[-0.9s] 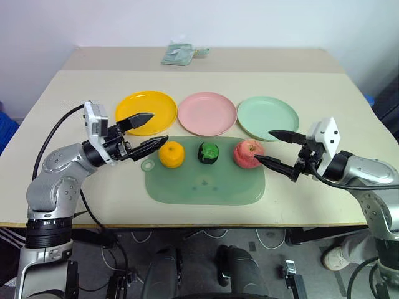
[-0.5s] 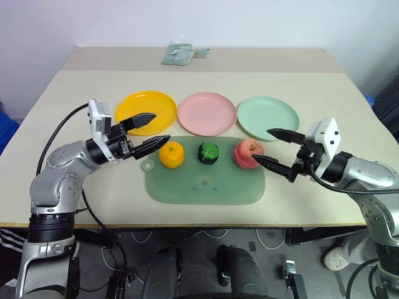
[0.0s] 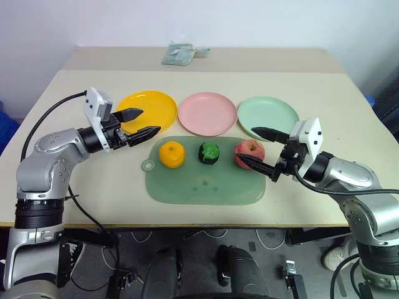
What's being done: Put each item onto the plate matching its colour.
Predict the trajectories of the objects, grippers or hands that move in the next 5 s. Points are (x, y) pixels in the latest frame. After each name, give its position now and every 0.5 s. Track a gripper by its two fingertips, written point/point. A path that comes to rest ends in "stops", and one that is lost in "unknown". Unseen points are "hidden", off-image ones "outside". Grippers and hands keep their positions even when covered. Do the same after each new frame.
yellow-orange citrus fruit: (171, 154) (171, 154) (171, 154) (171, 154) (171, 154) (169, 152) (157, 137) (145, 122) (135, 114) stops
left gripper: (143, 111)/(161, 128) (154, 121)/(168, 139) (164, 132)/(176, 151) (168, 137)/(179, 157) (167, 141)/(177, 162) (164, 141)/(174, 158) (158, 123)/(171, 138) (151, 104)/(168, 117) (153, 99)/(169, 117) (155, 121)/(161, 145) (149, 133)/(156, 159)
right gripper: (251, 129)/(235, 153) (249, 132)/(234, 157) (248, 135)/(233, 160) (250, 135)/(237, 163) (254, 132)/(242, 163) (256, 129)/(245, 161) (252, 122)/(239, 152) (249, 116)/(234, 144) (240, 115)/(225, 142) (210, 127)/(198, 153) (205, 134)/(193, 157)

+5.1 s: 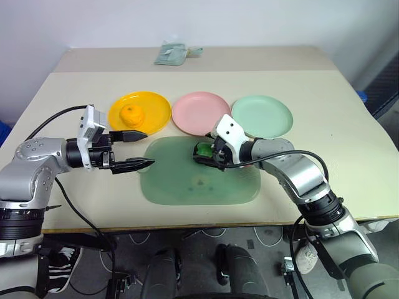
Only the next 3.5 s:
dark mangosteen with green top: (204, 153) (202, 154) (201, 155) (199, 141) (262, 102) (244, 118) stops
pink-red apple: (244, 153) (244, 153) (244, 153) (244, 153) (242, 153) (242, 153) (246, 151) (226, 131)
left gripper: (148, 135)/(155, 161) (146, 137)/(153, 163) (145, 138)/(152, 163) (143, 134)/(150, 159) (147, 115)/(160, 138) (139, 120)/(151, 143) (141, 128)/(149, 153) (135, 116)/(150, 137)
right gripper: (205, 135)/(193, 158) (203, 143)/(192, 161) (202, 146)/(191, 161) (201, 132)/(188, 146) (266, 93)/(254, 103) (262, 90)/(240, 107) (247, 135)/(231, 154) (229, 115)/(211, 131)

